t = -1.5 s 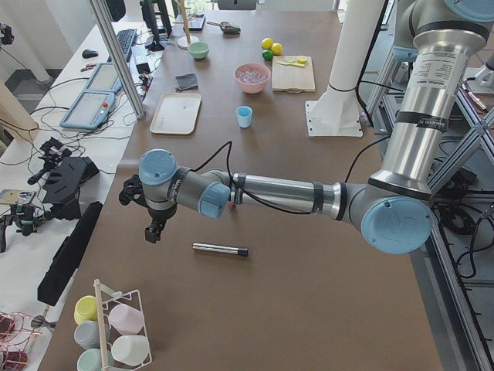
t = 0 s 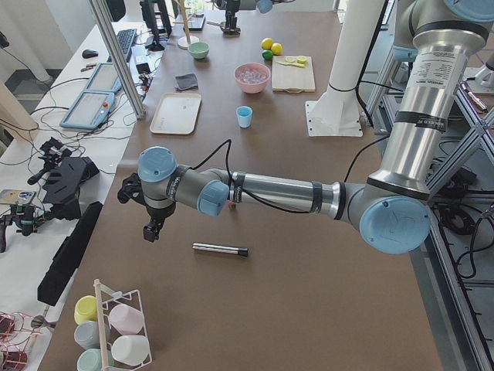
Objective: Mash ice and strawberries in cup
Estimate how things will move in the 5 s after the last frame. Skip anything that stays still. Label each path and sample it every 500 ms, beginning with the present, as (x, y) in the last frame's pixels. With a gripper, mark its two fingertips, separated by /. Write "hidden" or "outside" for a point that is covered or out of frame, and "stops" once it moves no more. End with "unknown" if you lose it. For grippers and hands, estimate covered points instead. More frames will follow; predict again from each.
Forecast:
robot's right gripper: (229, 35)/(225, 28) (229, 54)/(228, 46) (239, 69)/(240, 60) (244, 77)/(244, 67) (244, 77)/(244, 70) (243, 78)/(243, 71) stops

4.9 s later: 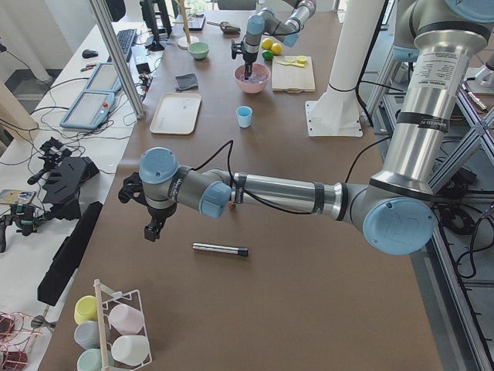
clear ice cube: (246, 78) (243, 79) (239, 79) (238, 86) (238, 95) (237, 104) hidden hidden hidden hidden hidden
robot's right gripper: (244, 78)/(244, 75) (240, 74)/(240, 72) (237, 77)/(238, 74) (239, 89)/(239, 86) (236, 99)/(237, 95) (235, 104)/(236, 101) (236, 107)/(237, 103) (237, 109)/(240, 98) (242, 90)/(243, 79) (248, 77)/(249, 66) (252, 77)/(253, 65)

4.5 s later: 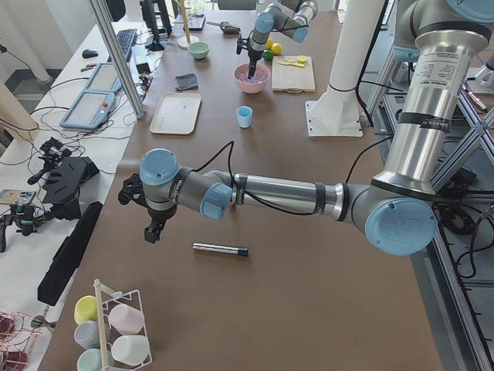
clear ice cube: (252, 80) (252, 80) (252, 80) (252, 80) (252, 79) (251, 78) (250, 76) (247, 82) (241, 93) (236, 104) (239, 107)
robot's right gripper: (248, 77)/(248, 66) (252, 77)/(253, 65) (250, 79)/(251, 68) (249, 79)/(250, 70) (250, 79)/(251, 71) (250, 78)/(250, 73) (249, 76)/(249, 73) (243, 73)/(244, 70) (236, 88)/(238, 85) (234, 103)/(235, 101) (237, 107)/(239, 104)

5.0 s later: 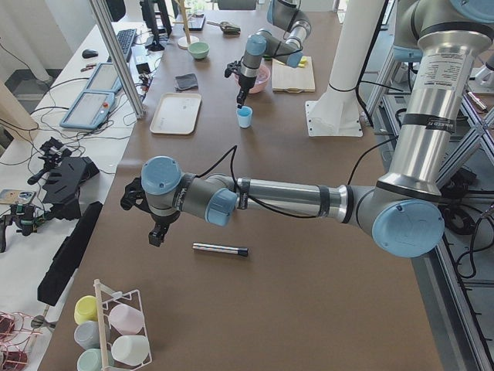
robot's left gripper: (161, 240)/(175, 214) (161, 240)/(175, 214) (161, 239)/(174, 213) (162, 235)/(176, 210) (162, 233)/(176, 208) (163, 232)/(177, 207) (166, 232)/(180, 207) (171, 232)/(185, 206) (172, 232)/(185, 207) (172, 232)/(185, 206) (172, 227)/(185, 201)
robot's right gripper: (237, 107)/(239, 104) (239, 108)/(242, 104) (242, 103)/(247, 95) (250, 85)/(252, 76) (252, 78)/(255, 69) (254, 78)/(258, 69) (246, 75)/(249, 65) (240, 73)/(242, 65) (242, 75)/(242, 66) (245, 77)/(245, 69) (245, 76)/(245, 70)

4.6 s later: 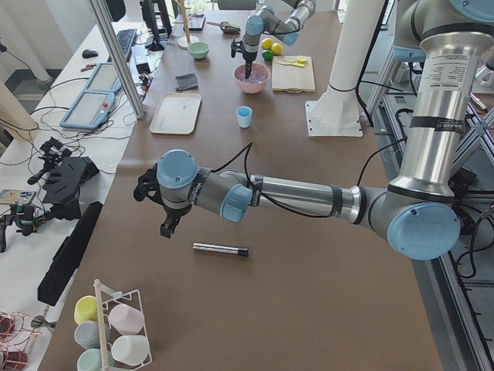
clear ice cube: (248, 77) (248, 77) (247, 76) (245, 74) (243, 76) (242, 84) (242, 95) (242, 106) hidden hidden hidden
robot's left gripper: (171, 231)/(185, 206) (172, 226)/(186, 201) (173, 225)/(186, 200) (173, 224)/(186, 199) (173, 224)/(187, 199) (174, 223)/(188, 197) (175, 223)/(188, 197) (177, 225)/(190, 199) (178, 226)/(190, 200) (175, 223)/(188, 197) (172, 208)/(184, 185)
robot's right gripper: (245, 77)/(245, 69) (245, 76)/(245, 70) (246, 76)/(246, 71) (246, 75)/(246, 72) (241, 73)/(241, 70) (239, 85)/(240, 82) (238, 101)/(240, 98) (240, 108)/(241, 105) (242, 111)/(244, 106) (241, 98)/(246, 87) (234, 68)/(236, 58)

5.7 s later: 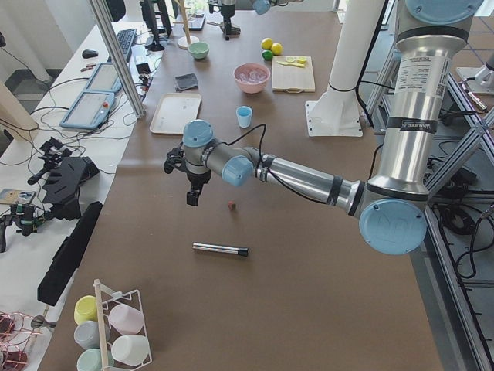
small red strawberry: (232, 206) (232, 206) (232, 206) (232, 206) (232, 206) (232, 206) (232, 206) (232, 206) (229, 191) (223, 161) (219, 139)
robot's left gripper: (198, 206)/(208, 186) (217, 220)/(224, 199) (219, 225)/(225, 204) (221, 220)/(225, 201) (225, 212)/(229, 194) (224, 214)/(228, 196) (225, 213)/(229, 195) (228, 212)/(231, 202) (231, 207)/(232, 200) (221, 176)/(222, 170) (221, 135)/(221, 129)
robot's right gripper: (225, 37)/(223, 28) (222, 21)/(217, 14) (226, 11)/(221, 6) (238, 5)/outside (244, 5)/outside stops

